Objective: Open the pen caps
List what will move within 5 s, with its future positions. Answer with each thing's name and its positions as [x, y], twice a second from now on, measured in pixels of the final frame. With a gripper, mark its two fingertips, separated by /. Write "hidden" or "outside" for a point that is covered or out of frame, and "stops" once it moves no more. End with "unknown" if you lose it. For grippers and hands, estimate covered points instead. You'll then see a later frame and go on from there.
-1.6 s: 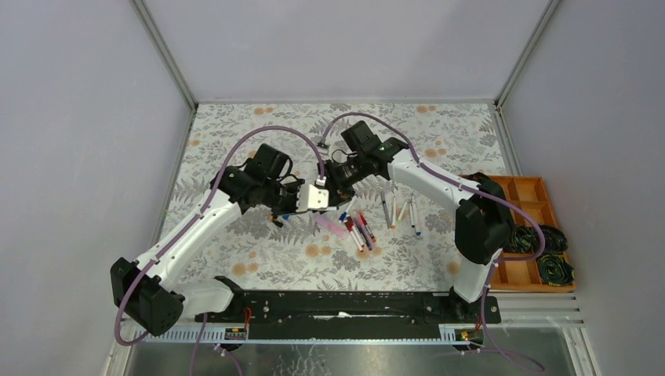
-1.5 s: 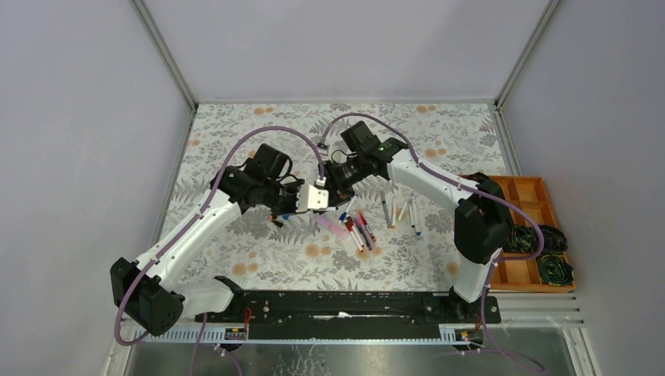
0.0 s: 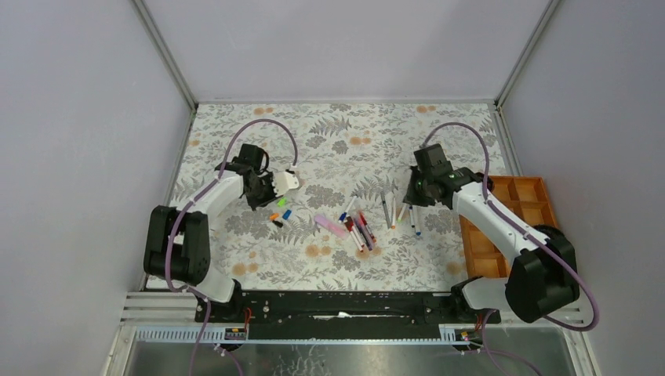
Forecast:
white pen with blue tip: [418, 206] [425, 209] [428, 214] [428, 216] [428, 216] hidden hidden hidden [428, 216] stops
white pen with blue tip: [349, 207] [349, 207] [349, 207] [349, 207] [349, 207] [349, 207] [349, 206] [337, 197] [323, 176] [316, 160] [314, 156]
blue pen cap: [343, 216] [343, 216] [343, 216] [343, 216] [343, 216] [343, 216] [343, 216] [336, 209] [321, 188] [313, 172] [310, 168]
robot's left gripper: [265, 204]/[265, 204] [265, 206]/[267, 209] [267, 193]/[278, 214] [262, 157]/[279, 178] [262, 156]/[280, 176] [262, 159]/[281, 179] [263, 160]/[281, 179] [265, 161]/[283, 180] [271, 161]/[289, 178] [298, 171]/[310, 186] [308, 172]/[315, 180]
robot's right gripper: [406, 201]/[406, 201] [427, 209]/[429, 209] [424, 208]/[436, 211] [378, 172]/[396, 175] [344, 191]/[360, 192] [345, 197]/[357, 197] [346, 199]/[353, 199] [337, 192]/[338, 192] [324, 169]/[325, 169] [322, 146]/[323, 147] [317, 144]/[318, 144]

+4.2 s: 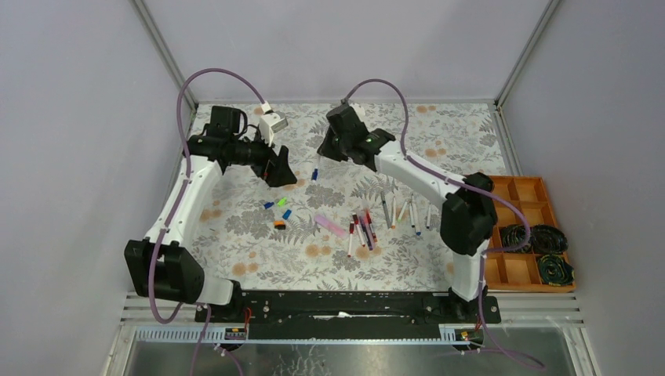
white pen with blue tip: [318, 162] [315, 158] [313, 155] [315, 162] [337, 197] [341, 202] [345, 206] [348, 209] hidden [393, 213] [422, 213]
robot's left gripper: [282, 163]/[297, 179] [304, 172]/[314, 183] [310, 174]/[310, 175] [304, 179]/[305, 180] [310, 214]/[310, 216] [309, 214]/[309, 216] [310, 214]/[310, 216] [320, 202]/[319, 204] [278, 188]/[278, 190] [286, 201]/[286, 203] [291, 213]/[292, 214]
robot's right gripper: [320, 152]/[321, 152] [319, 145]/[320, 145] [317, 144]/[318, 145] [324, 144]/[338, 151] [324, 190]/[335, 194] [316, 222]/[319, 223] [319, 223]/[320, 223] [331, 215]/[332, 216] [356, 218]/[357, 218] [373, 212]/[374, 212] [416, 208]/[417, 208]

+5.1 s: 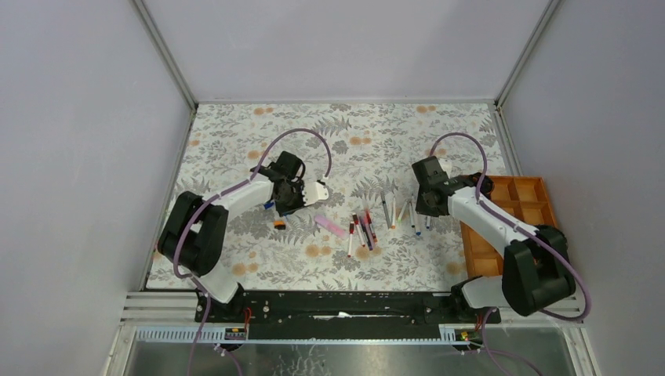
white pen with blue tip: [430, 213] [430, 217] [437, 217] [445, 218] [451, 218] stops
red pen: [371, 225] [371, 225] [371, 225] [371, 225] [371, 225] [371, 225] [367, 218] [341, 213] [333, 228] [333, 227] [334, 222]
robot's left gripper: [292, 211]/[292, 212] [289, 207]/[292, 217] [289, 153]/[302, 178] [275, 146]/[291, 171] [275, 152]/[292, 177] [278, 155]/[294, 180] [284, 157]/[297, 183] [305, 181]/[308, 211] [316, 187]/[313, 216] [315, 212]/[313, 220] [314, 216]/[314, 216]
robot's right gripper: [425, 211]/[426, 211] [423, 210]/[428, 211] [419, 201]/[427, 203] [374, 208]/[380, 208] [370, 220]/[374, 219] [372, 220]/[373, 220] [366, 215]/[366, 215] [339, 211]/[339, 211] [328, 226]/[328, 226] [326, 224]/[326, 224] [320, 223]/[323, 224]

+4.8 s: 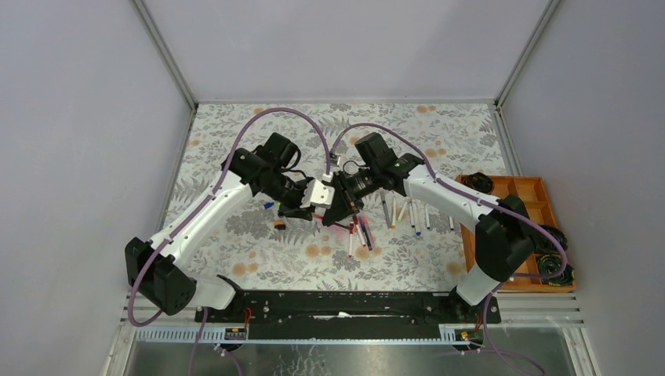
red pen: [334, 223] [335, 221] [337, 219] [339, 218] [355, 222] [392, 208] [421, 212] [426, 216] stops
robot's left gripper: [314, 215]/[313, 220] [312, 215]/[312, 215] [318, 205]/[313, 227] [316, 219]/[316, 219] [306, 207]/[306, 208] [285, 198]/[285, 199] [289, 201]/[289, 202] [288, 199]/[291, 207] [291, 176]/[299, 195] [286, 159]/[300, 182] [284, 162]/[298, 186]
robot's right gripper: [323, 223]/[326, 224] [322, 224]/[322, 224] [324, 225]/[324, 225] [324, 225]/[325, 225] [338, 225]/[339, 225] [375, 216]/[375, 216] [422, 199]/[423, 199] [429, 207]/[431, 208] [425, 206]/[435, 209] [382, 194]/[390, 194] [363, 220]/[368, 220]

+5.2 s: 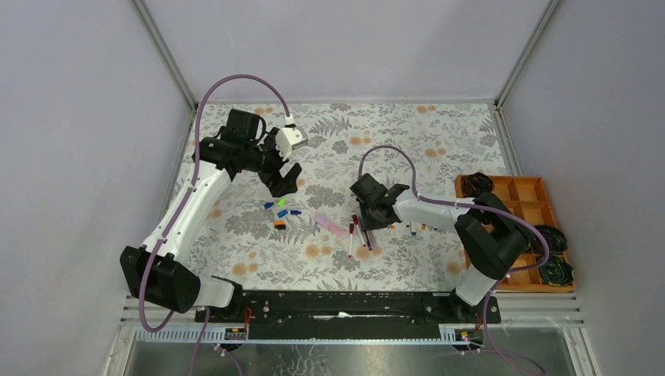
pink pen: [370, 232] [369, 230] [368, 226] [351, 217] [338, 223] [331, 227] [331, 225] [336, 221] [341, 220] [367, 215] [386, 212]
pink pen cap: hidden hidden hidden [346, 206] [331, 214] [321, 218] [318, 219] [319, 219] [320, 218] hidden hidden
robot's left gripper: [284, 165]/[297, 189] [285, 167]/[298, 191] [295, 176]/[304, 198] [306, 180]/[309, 206] [309, 187]/[308, 215] [321, 201]/[314, 227] [316, 218]/[315, 223] [316, 220]/[316, 221] [316, 216]/[316, 218] [282, 210]/[282, 211] [291, 211]/[291, 212]
robot's right gripper: [367, 227]/[371, 227] [368, 228]/[371, 227] [370, 225]/[370, 225] [348, 210]/[348, 210] [337, 224]/[337, 224] [325, 223]/[325, 223] [323, 223]/[323, 223] [321, 223]/[322, 224] [326, 224]/[326, 224] [353, 231]/[354, 231] [379, 203]/[379, 203]

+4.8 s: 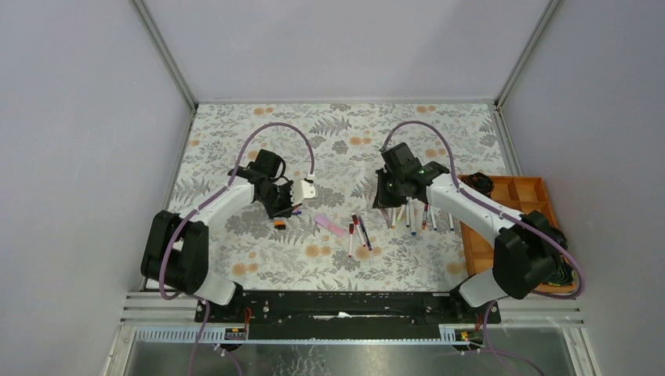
dark blue pen: [366, 234] [366, 234] [366, 234] [366, 234] [366, 234] [367, 234] [369, 234] [364, 231] [333, 220] [328, 232] [329, 232]
robot's left gripper: [290, 214]/[290, 215] [289, 207]/[291, 214] [291, 185]/[298, 205] [289, 161]/[300, 187] [284, 158]/[298, 185] [283, 160]/[297, 188] [283, 162]/[296, 189] [285, 164]/[298, 191] [297, 180]/[302, 208] [315, 203]/[311, 232] [314, 224]/[312, 232]
robot's right gripper: [376, 206]/[377, 206] [386, 201]/[386, 201] [389, 201]/[392, 201] [391, 201]/[396, 201] [364, 217]/[369, 216] [365, 228]/[370, 227] [365, 230]/[369, 229] [364, 225]/[364, 225] [331, 217]/[331, 217] [323, 229]/[323, 229] [321, 231]/[321, 231]

